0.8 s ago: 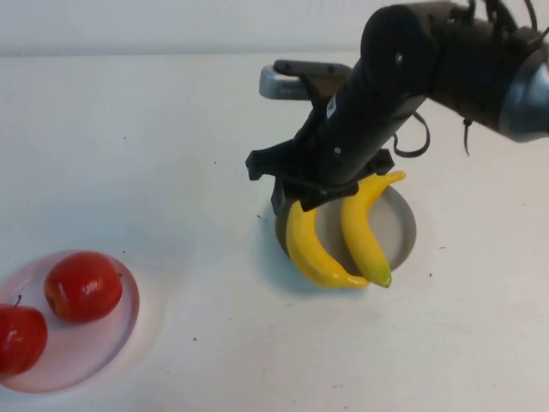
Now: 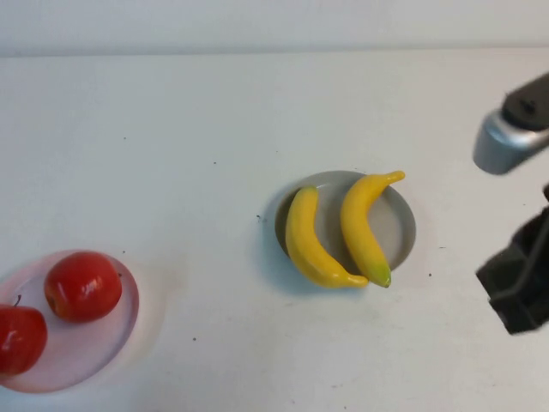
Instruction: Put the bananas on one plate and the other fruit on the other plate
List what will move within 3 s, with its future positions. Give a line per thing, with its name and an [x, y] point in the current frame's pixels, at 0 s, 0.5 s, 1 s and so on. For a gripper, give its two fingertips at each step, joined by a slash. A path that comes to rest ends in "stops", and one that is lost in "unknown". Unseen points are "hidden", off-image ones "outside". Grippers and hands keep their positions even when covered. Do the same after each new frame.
robot's right gripper: [490, 276]/[490, 276] outside outside outside stops

